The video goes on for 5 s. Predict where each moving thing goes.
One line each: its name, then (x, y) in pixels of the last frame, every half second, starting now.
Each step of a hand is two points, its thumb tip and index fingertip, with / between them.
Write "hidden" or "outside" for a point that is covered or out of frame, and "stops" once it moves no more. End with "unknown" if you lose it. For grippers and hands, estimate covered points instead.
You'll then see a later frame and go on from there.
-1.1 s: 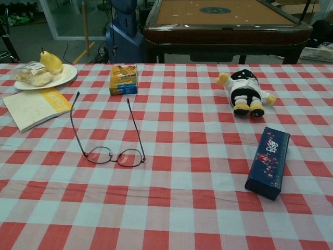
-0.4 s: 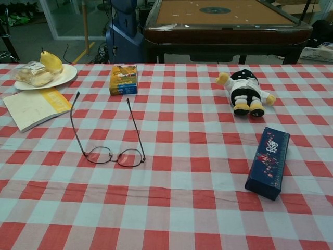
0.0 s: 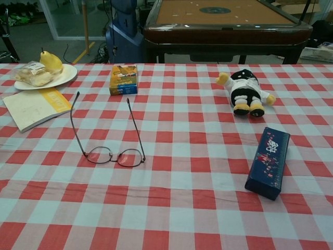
dark wire-frame eyeglasses: (109, 140) (109, 140) (109, 140) (110, 140) (114, 145) (115, 148) (119, 147) (119, 147) (119, 148) (118, 151) (118, 155)
left robot hand: outside (0, 128)/(33, 104) (28, 133)/(59, 107) (54, 141)/(84, 112) (82, 163)/(111, 131) (95, 171)/(122, 140) (80, 127)/(105, 99) (85, 125)/(116, 91) (103, 153)/(134, 118) (100, 167)/(128, 135) (98, 173)/(124, 143)

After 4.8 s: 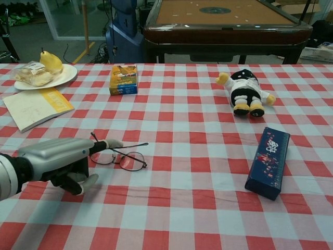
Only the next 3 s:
left robot hand: (97, 176)/(123, 145) (99, 170)/(124, 141) (88, 172)/(116, 140) (91, 181)/(119, 150) (90, 181)/(118, 147) (81, 159)/(108, 127) outside

